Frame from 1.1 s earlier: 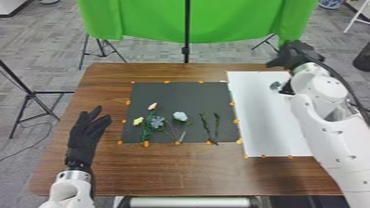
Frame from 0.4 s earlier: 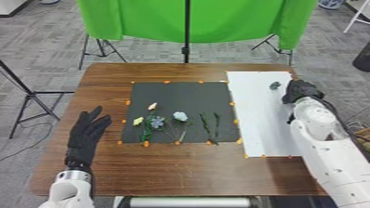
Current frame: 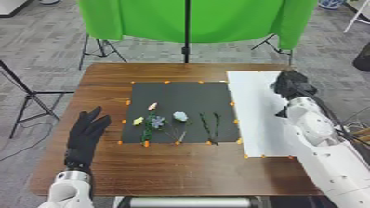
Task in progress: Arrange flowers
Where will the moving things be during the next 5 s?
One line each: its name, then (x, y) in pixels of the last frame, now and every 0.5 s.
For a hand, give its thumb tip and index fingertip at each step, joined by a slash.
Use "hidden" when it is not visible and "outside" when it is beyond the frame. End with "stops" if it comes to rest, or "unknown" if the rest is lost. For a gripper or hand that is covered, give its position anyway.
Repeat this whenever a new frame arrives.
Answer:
pale yellow flower head: hidden (216, 95) hidden hidden (210, 107) stops
dark blue flower head: (275, 86) (275, 86) (275, 86) (275, 86) (275, 86) (275, 86) hidden hidden hidden (222, 124) (222, 124)
right hand: (275, 92)/(273, 88) (214, 96)/(214, 90) (209, 107)/(210, 102) (206, 110)/(207, 100) (232, 91)/(238, 82) (267, 87)/(271, 81) (264, 94)/(262, 91) (246, 97)/(246, 94) (227, 114)/(228, 110) (222, 120)/(224, 114) (255, 87)/(251, 73)

